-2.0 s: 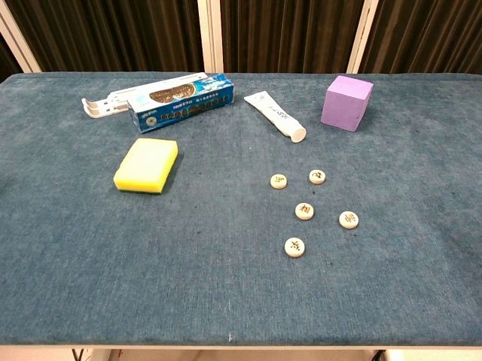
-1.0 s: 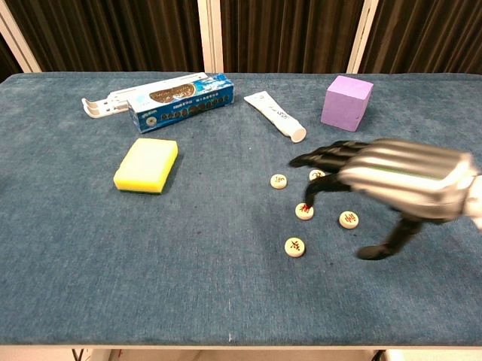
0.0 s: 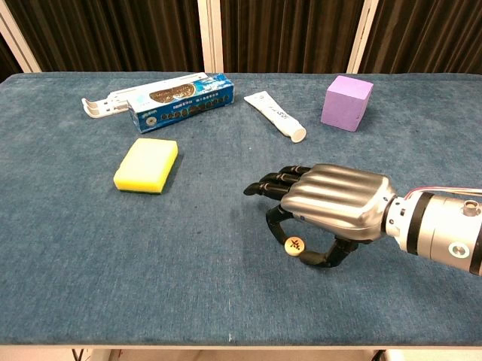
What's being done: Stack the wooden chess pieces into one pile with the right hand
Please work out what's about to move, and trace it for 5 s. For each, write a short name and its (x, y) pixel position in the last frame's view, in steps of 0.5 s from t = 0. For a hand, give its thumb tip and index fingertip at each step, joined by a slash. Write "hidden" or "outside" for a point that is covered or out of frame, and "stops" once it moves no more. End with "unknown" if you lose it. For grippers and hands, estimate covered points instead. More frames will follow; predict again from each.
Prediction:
wooden chess piece with dark character: (294, 246) (293, 188) (285, 168) (281, 174) stops
wooden chess piece with dark character: hidden (317, 177) (317, 177) (317, 177) (317, 177) (317, 177) (317, 177) (317, 177) (303, 166) (282, 167) (282, 170)
right robot hand: (300, 256)/(285, 242) (298, 197)/(283, 182) (288, 176)/(278, 163) (285, 179)/(273, 168) (289, 176)/(274, 163) (300, 169)/(282, 151) (329, 186)/(310, 164) (321, 185)/(310, 171) (307, 172)/(297, 160) (286, 174)/(275, 162) (286, 176)/(275, 164)

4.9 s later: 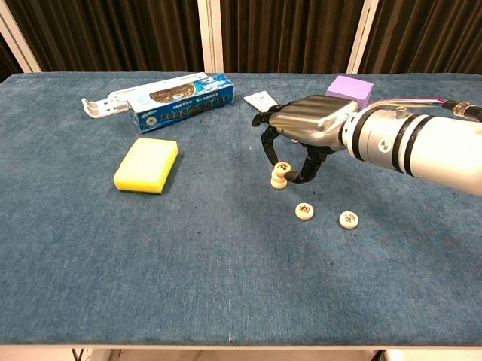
wooden chess piece with red character: (304, 211) (304, 211) (304, 211) (304, 211) (304, 210) (303, 205) (288, 168) (283, 161) (280, 166) stops
right robot hand: (286, 176)/(276, 164) (285, 174)/(273, 163) (299, 190)/(278, 173) (323, 222)/(294, 197) (315, 220)/(293, 201) (310, 212)/(296, 197) (294, 176)/(282, 161) (288, 168)/(277, 154) (287, 171)/(275, 159) (312, 171)/(289, 146) (354, 213)/(329, 188)

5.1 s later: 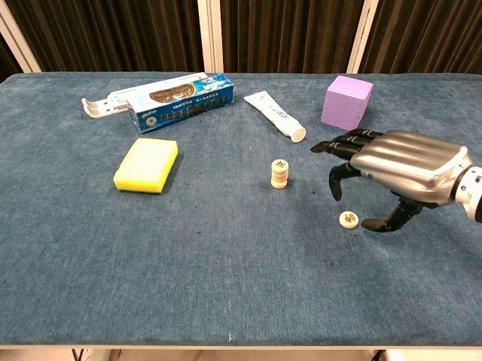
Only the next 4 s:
wooden chess piece with red character: (349, 220) (348, 219) (341, 209) (312, 161) (283, 160) (282, 159) (279, 159) stops
right robot hand: (363, 223)/(338, 199) (360, 229)/(343, 211) (346, 218)/(332, 204) (316, 171)/(303, 156) (287, 169)/(276, 156) (286, 167)/(275, 155) (284, 165)/(272, 155) (285, 165)/(270, 155) (357, 115)/(318, 59)

